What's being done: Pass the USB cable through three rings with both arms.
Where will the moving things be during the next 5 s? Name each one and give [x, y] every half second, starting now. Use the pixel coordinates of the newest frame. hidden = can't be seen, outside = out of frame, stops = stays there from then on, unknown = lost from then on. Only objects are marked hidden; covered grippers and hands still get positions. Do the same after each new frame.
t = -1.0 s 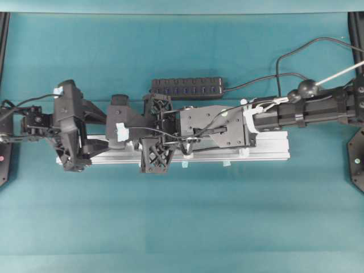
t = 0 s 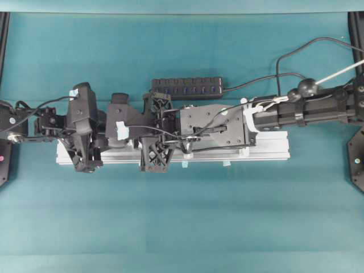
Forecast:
black USB cable: [202, 150] [202, 150] [202, 150] [198, 152] [190, 153] [186, 152] [181, 151] stops
robot's left gripper: [117, 135] [118, 134] [111, 136] [101, 139] [93, 137] [81, 139] [75, 134] [82, 133] stops
robot's right gripper: [139, 137] [139, 137] [148, 143] [166, 131] [187, 124] [209, 116] stops

